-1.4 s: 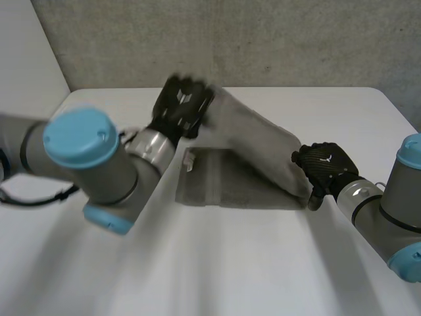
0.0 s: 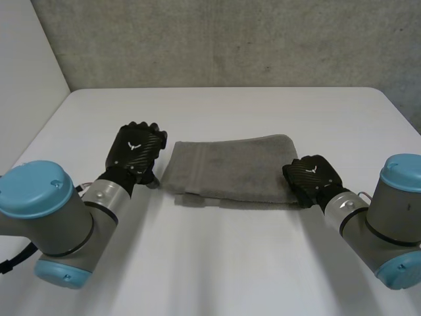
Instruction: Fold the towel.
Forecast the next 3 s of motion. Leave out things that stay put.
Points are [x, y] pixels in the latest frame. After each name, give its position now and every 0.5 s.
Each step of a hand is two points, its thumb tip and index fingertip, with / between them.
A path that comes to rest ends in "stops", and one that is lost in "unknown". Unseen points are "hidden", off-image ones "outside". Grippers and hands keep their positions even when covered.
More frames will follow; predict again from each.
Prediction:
gray towel: [233, 172] [233, 172] [233, 172] [240, 173] [236, 178] [231, 182] [227, 187]
left robot hand: [155, 184]/[163, 141] [153, 184]/[162, 140] [152, 183]/[161, 140] [152, 184]/[162, 140] [151, 180]/[160, 134] [167, 193]/[174, 149] [187, 211]/[193, 169]
right robot hand: [301, 204]/[286, 172] [302, 206]/[288, 175] [302, 208]/[290, 177] [313, 194]/[306, 171] [262, 174]/[250, 148] [251, 184]/[236, 149] [253, 202]/[238, 158]

